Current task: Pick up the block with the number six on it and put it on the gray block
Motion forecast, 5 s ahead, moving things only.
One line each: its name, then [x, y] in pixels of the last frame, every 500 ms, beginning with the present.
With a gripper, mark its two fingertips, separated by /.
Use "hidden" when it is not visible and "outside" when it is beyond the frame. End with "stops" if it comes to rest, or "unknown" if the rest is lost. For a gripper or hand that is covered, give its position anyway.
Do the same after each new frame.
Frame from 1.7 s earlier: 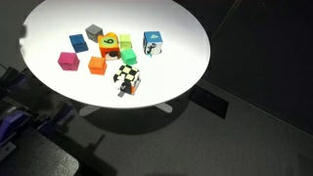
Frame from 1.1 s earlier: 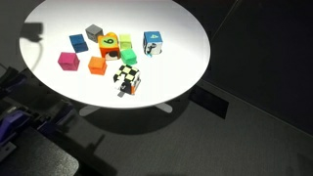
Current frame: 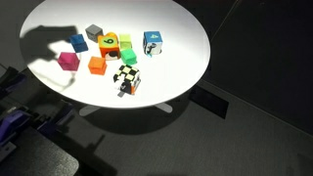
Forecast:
gripper: outside outside outside outside outside outside outside outside [104, 6]/[78, 3] [113, 16]/[89, 14] [113, 20]/[89, 20]

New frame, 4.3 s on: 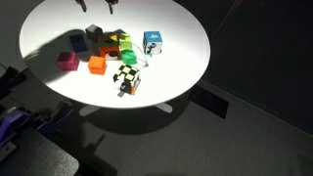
orange number six block: [109, 47] [109, 47] [109, 47] [109, 47] [109, 47] [109, 47] [109, 47] [108, 47] [107, 47] [104, 42] [98, 33]
gripper: [111, 13]/[86, 11] [113, 19]/[90, 19] [113, 21]/[89, 20] [114, 26]/[91, 25] [114, 32]/[92, 30] [117, 36]/[96, 34] [119, 39]/[98, 36] [117, 43]/[97, 41] [114, 44]/[100, 42] [110, 40]/[100, 39] [103, 28]/[94, 27]

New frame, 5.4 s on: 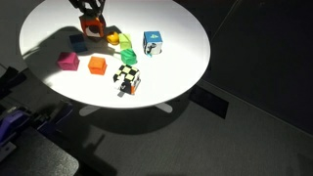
orange number six block: [93, 24] [91, 23] [89, 21] stops
gripper: [97, 20]/[88, 18] [94, 17]/[85, 15] [91, 16]/[83, 14] [92, 15]/[84, 13] [94, 15]/[87, 12] [94, 16]/[86, 14] [94, 16]/[86, 14] [98, 16]/[81, 10] [98, 14]/[79, 7] [94, 8]/[74, 1] [90, 2]/outside

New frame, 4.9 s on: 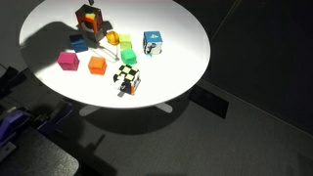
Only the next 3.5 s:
gripper: [91, 4]/outside [85, 0]/outside [73, 3]/outside outside outside outside outside outside

